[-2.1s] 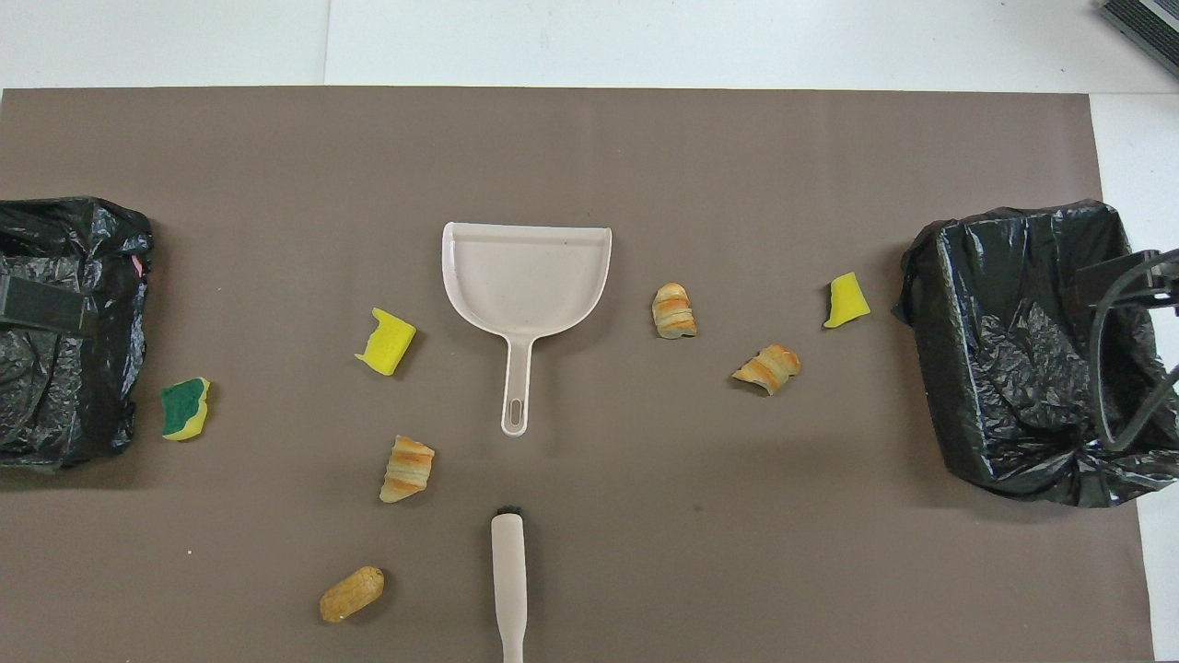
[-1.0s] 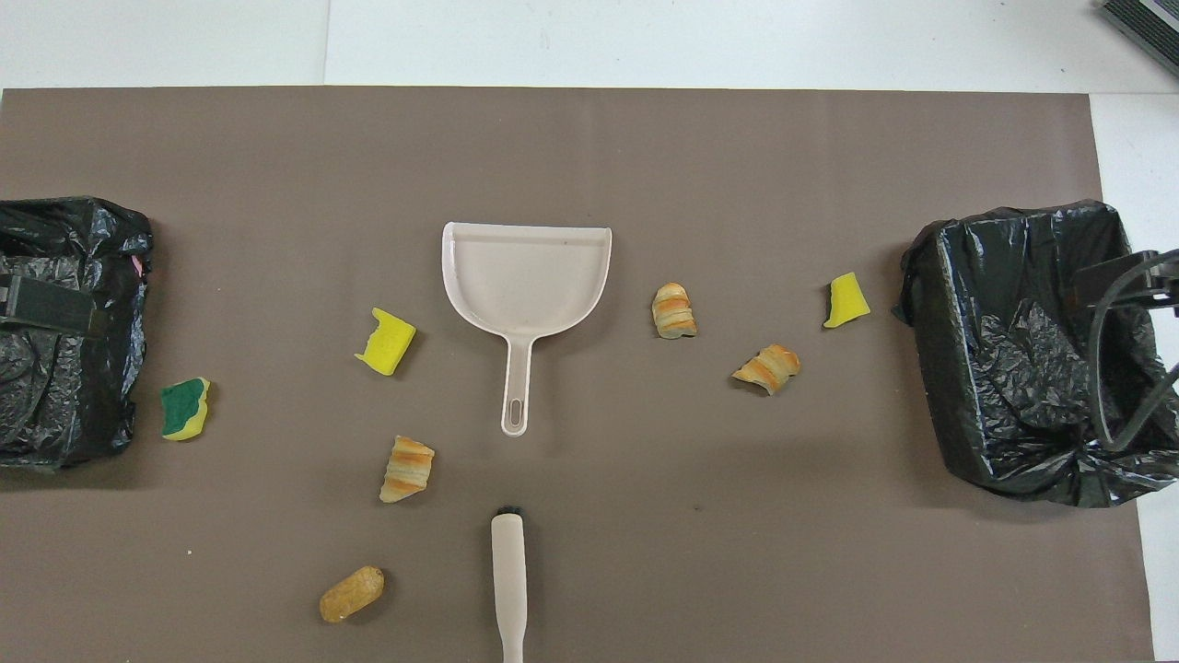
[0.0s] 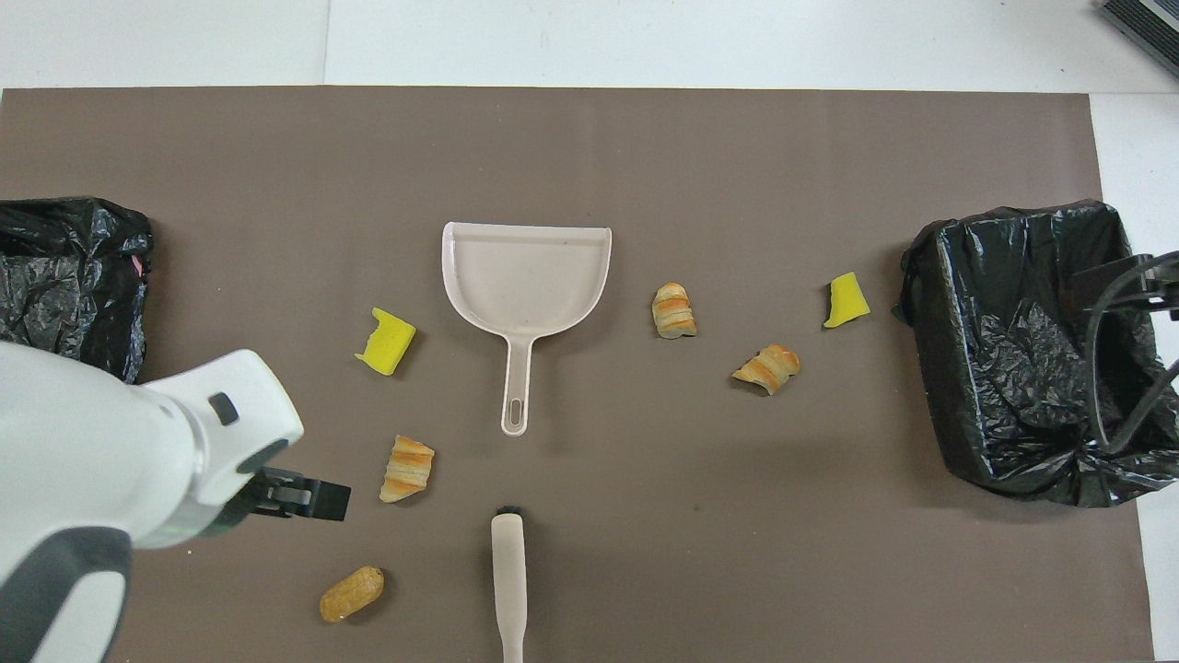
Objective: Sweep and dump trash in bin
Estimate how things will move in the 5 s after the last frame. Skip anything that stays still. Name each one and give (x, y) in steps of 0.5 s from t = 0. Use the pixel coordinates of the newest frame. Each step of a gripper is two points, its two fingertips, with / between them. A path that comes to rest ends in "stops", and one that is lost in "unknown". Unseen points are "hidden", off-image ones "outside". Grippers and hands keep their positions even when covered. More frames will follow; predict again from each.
beige hand brush: (510, 608) (510, 608) (510, 608) (510, 608) (510, 608) (510, 608) (509, 608) (488, 609) (386, 615) (335, 661) (359, 642)
robot's left gripper: (322, 494)/(225, 480) (427, 574)/(339, 569) (512, 634)/(431, 637) outside outside outside outside (477, 661)/outside outside outside outside
robot's right gripper: (1169, 306)/(1067, 305) (1137, 321)/(1038, 323) (1108, 330)/(1012, 334) (1108, 332)/(1012, 336) (1107, 333)/(1011, 337) (1107, 335)/(1011, 339) (1107, 337)/(1011, 341) (1103, 329)/(1009, 333) (1043, 316)/(952, 322) (849, 295)/(764, 290) (720, 308)/(641, 299)

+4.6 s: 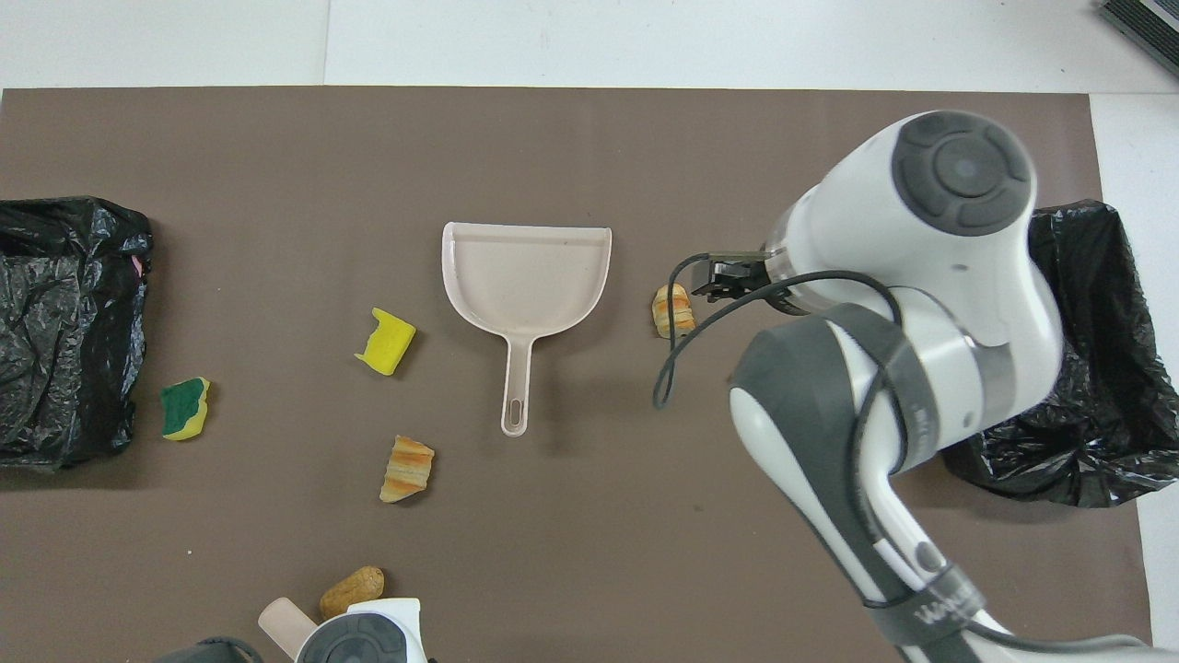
beige dustpan: (525, 304) (525, 304) (525, 304) (525, 304) (525, 304) (525, 304) (525, 304) (525, 304) (515, 302) (560, 287) (584, 308)
beige hand brush: (339, 661) (368, 634) (395, 557) (354, 499) (303, 459) (249, 454) (151, 437) (129, 453) (142, 459) (276, 435) (304, 515)
green and yellow sponge piece: (184, 409) (184, 409) (184, 409) hidden hidden hidden (184, 409) (184, 409) (190, 406) (313, 376) (339, 384)
striped croissant piece: (407, 468) (407, 468) (407, 468) (410, 449) (413, 431) stops
brown bread nugget: (352, 593) hidden hidden hidden (340, 597) (346, 612) (357, 638) stops
robot's left gripper: outside outside (451, 593)/(439, 612) (417, 469)/(404, 485) (336, 487)/(316, 502) (212, 478)/(188, 483) (150, 496)/(124, 497) (118, 513)/(91, 514) (165, 513)/(141, 515) (289, 483)/(267, 485) (323, 510)/(299, 515)
robot's right gripper: (793, 300)/(711, 293) (683, 311)/(606, 300) (606, 330)/(533, 320) (588, 348)/(515, 340) (589, 349)/(517, 339) (573, 360)/(500, 354) (543, 391)/(478, 398) (537, 384)/(493, 390) (533, 376)/(509, 380) (587, 346)/(561, 348) (659, 350)/(635, 361)

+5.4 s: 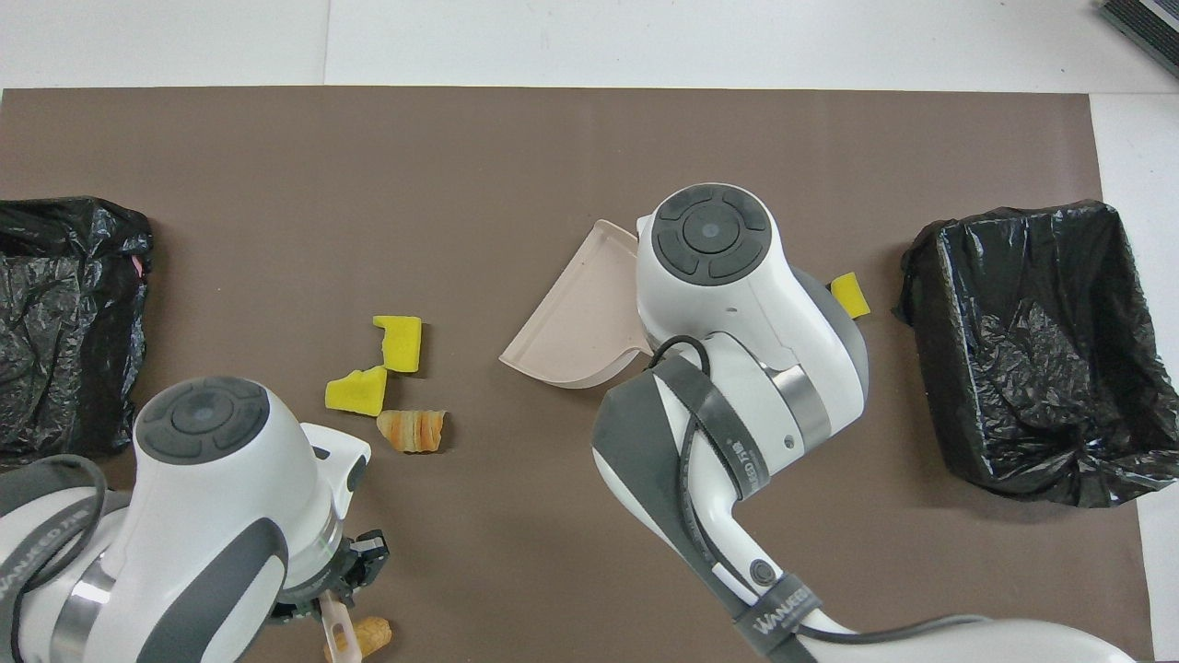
beige dustpan: (602, 324) (602, 335) (594, 343) (578, 351) (571, 354) (571, 354) (571, 354) (571, 354) (571, 354) (558, 356) (549, 357)
beige hand brush: (324, 575) (339, 643) hidden hidden hidden hidden (383, 494) (374, 455) (381, 436) (444, 435) (502, 437)
green and yellow sponge piece: (357, 390) (357, 390) (357, 390) (357, 390) (357, 390) (357, 390) (357, 390) hidden (392, 346) (443, 330) (491, 319)
yellow sponge piece: (400, 343) (400, 343) (400, 343) (400, 343) (400, 343) (400, 343) (400, 343) (401, 333) (416, 316) (445, 283) (459, 266)
striped croissant piece: (413, 431) (413, 431) (413, 431) (413, 431) (413, 431) (413, 431) (413, 431) (426, 410) (444, 400) (507, 388) (556, 378)
brown bread nugget: (357, 641) hidden hidden hidden (357, 641) hidden hidden hidden (416, 416) (477, 414) hidden
robot's left gripper: (338, 593)/(314, 604) outside outside outside outside outside (443, 525)/(432, 544) (420, 464)/(406, 479) (434, 464)/(416, 474) (504, 483)/(485, 489) (534, 490)/(513, 493)
robot's right gripper: (685, 346)/(669, 368) (693, 325)/(689, 351) (683, 320)/(684, 345) (663, 323)/(666, 347) (661, 324)/(665, 348) (661, 324)/(665, 348) (661, 324)/(665, 348) (661, 324)/(665, 348) (662, 324)/(665, 348) (645, 334)/(647, 358) (644, 335)/(646, 358)

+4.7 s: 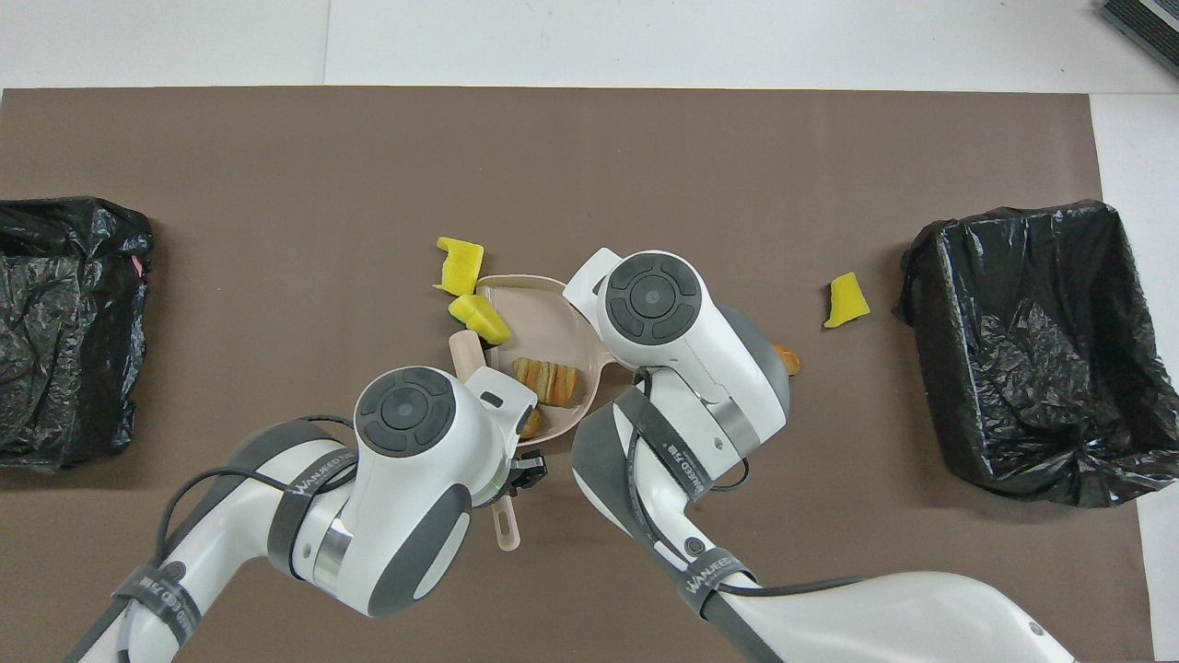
beige dustpan: (549, 357) (549, 357) (556, 352) (565, 339) (587, 340) (583, 342) (570, 343) (567, 343) (567, 343) (567, 343) (583, 335)
beige hand brush: (484, 438) (515, 436) (473, 413) (387, 325) (361, 269) (381, 312) (428, 355) (458, 374) (479, 373) (492, 380) (454, 433)
green and yellow sponge piece: (481, 319) (499, 319) (517, 333) (525, 323) (543, 325) (540, 327) (534, 328) (537, 331) stops
yellow sponge piece: (459, 265) (459, 267) (459, 267) (459, 267) (459, 267) (480, 299) (502, 317) (521, 325) (554, 306) (560, 304) (568, 301)
striped croissant piece: (547, 381) (563, 376) (567, 370) (574, 360) (593, 364) (590, 363) (579, 361) (578, 361) (577, 354) (578, 349) (594, 342)
brown bread nugget: (523, 413) hidden (527, 396) (532, 382) (555, 386) (553, 387) (542, 385) (540, 385) (543, 385) (545, 385) (561, 378)
robot's left gripper: (526, 491)/(506, 496) (519, 505)/(497, 506) (444, 449)/(424, 446) (353, 374)/(337, 361) (317, 296)/(302, 283) (348, 361)/(335, 347) (415, 417)/(400, 404) (448, 446)/(431, 434) (466, 431)/(447, 423) (497, 449)/(476, 443) (453, 496)/(431, 494)
robot's right gripper: (644, 335)/(646, 359) (645, 336)/(647, 359) (656, 342)/(654, 366) (662, 337)/(659, 361) (686, 334)/(683, 359) (681, 334)/(680, 359) (668, 333)/(666, 357) (665, 335)/(663, 358) (665, 335)/(663, 359) (665, 335)/(663, 359) (680, 326)/(679, 349)

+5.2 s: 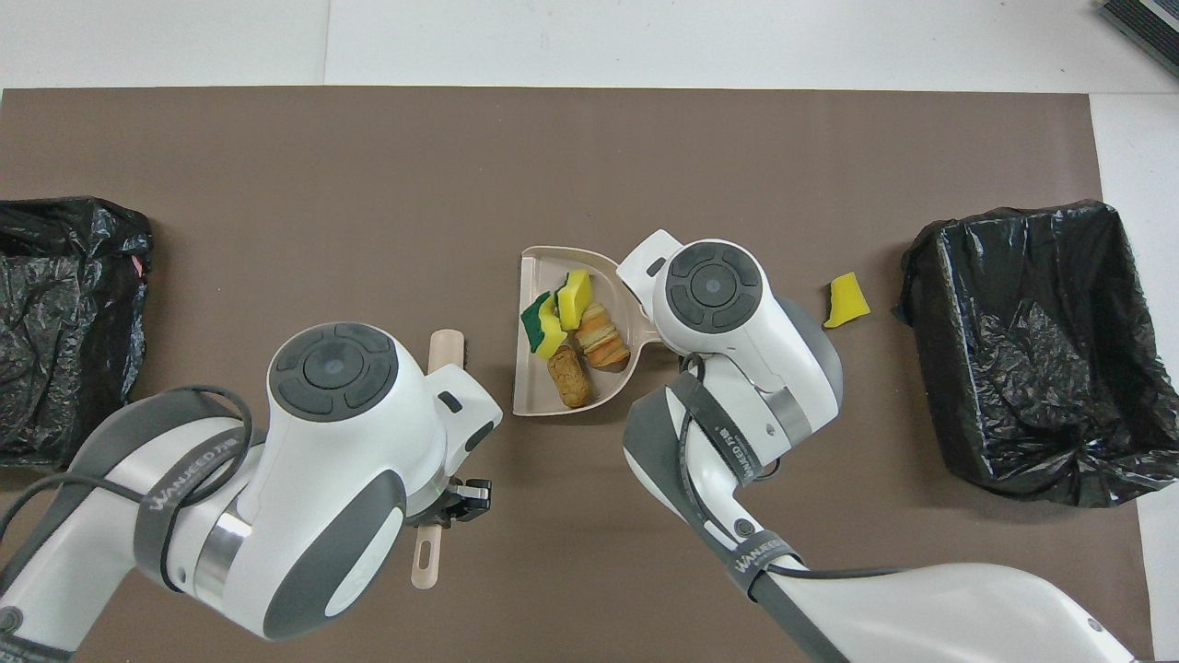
beige dustpan: (589, 331) (635, 314) (778, 276) (926, 283) (1017, 313) (1109, 343) (1143, 330) (1128, 323) (1020, 271) (886, 213) (791, 224)
beige hand brush: (437, 455) (455, 502) (530, 577) (544, 577) (548, 568) (552, 557) (554, 545) stops
green and yellow sponge piece: (543, 324) (588, 306) (731, 267) (879, 272) (969, 303) (1043, 326) (1002, 299) (1002, 300) hidden (1002, 300) hidden
yellow sponge piece: (573, 298) (618, 280) (761, 240) (906, 242) (993, 270) (1068, 292) (1029, 270) (1024, 273) hidden (1030, 265) hidden
striped croissant piece: (601, 339) (647, 323) (791, 289) (940, 295) (1033, 320) (1107, 338) (1042, 330) (1015, 394) (1021, 396) (1021, 396) hidden
brown bread nugget: (567, 376) (613, 360) (755, 327) (904, 338) (999, 365) (1067, 388) (999, 387) (1008, 442) (1008, 442) (1008, 442) hidden
robot's left gripper: (443, 516)/(419, 517) (482, 613)/(460, 614) (549, 652)/(529, 653) (552, 645)/(532, 647) (559, 636)/(539, 638) (575, 581)/(526, 583) (534, 426)/(457, 430) (390, 338)/(300, 336) (279, 355)/(171, 348) (197, 360)/(83, 353) (149, 346)/(27, 341)
robot's right gripper: (688, 317)/(687, 341) (781, 285)/(780, 311) (921, 256)/(920, 283) (1077, 261)/(1080, 290) outside outside outside outside outside (996, 287)/(972, 308) (814, 321)/(786, 331)

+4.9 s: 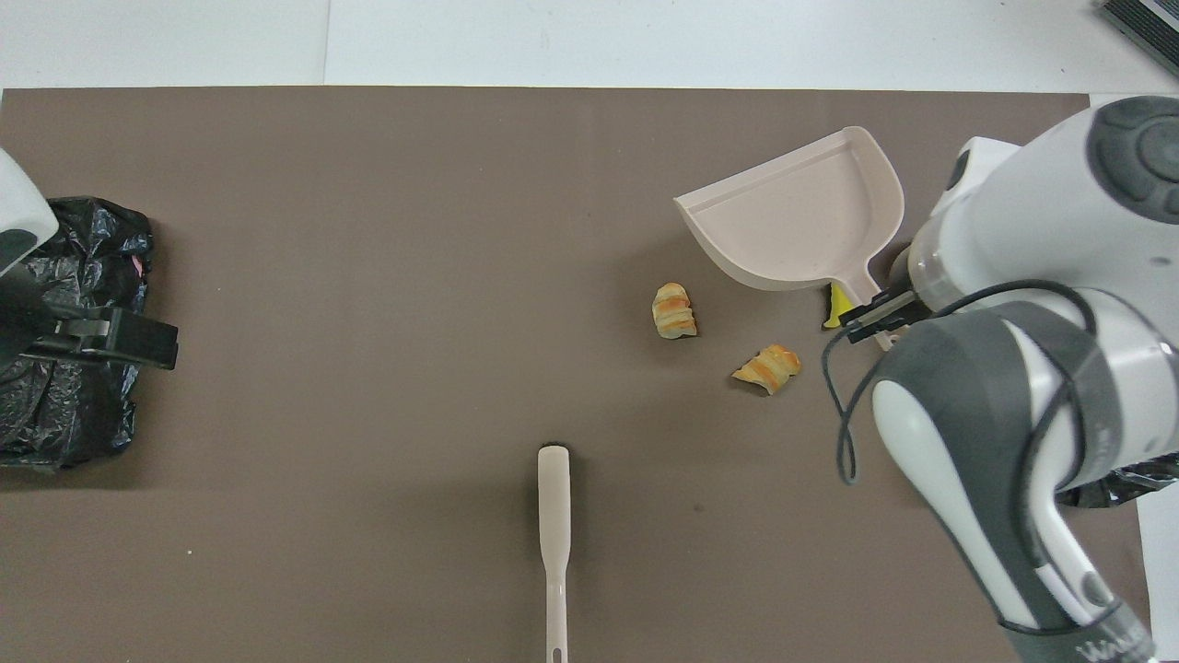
beige dustpan: (807, 221) (687, 245) (594, 265) (571, 273) (564, 276) (564, 276) (564, 276) (564, 276) (560, 274) (505, 247) (469, 252)
robot's left gripper: (153, 350)/(32, 344) (143, 335)/(21, 330) (131, 333)/(7, 330) (130, 333)/(7, 330) (130, 339)/(6, 336) (298, 304)/(193, 302) (524, 324)/(445, 324) (591, 348)/(525, 348) (568, 335)/(546, 335) (488, 307)/(465, 302) (392, 315)/(377, 296)
robot's right gripper: (841, 318)/(813, 329) (676, 341)/(650, 346) (588, 344)/(563, 345) (598, 326)/(535, 324) (728, 272)/(649, 285) (886, 225)/(802, 246) (1063, 203)/(967, 221) (1148, 279)/(1046, 287) (1129, 319)/(1030, 321) (1124, 318)/(1024, 321) (963, 363)/(873, 382)

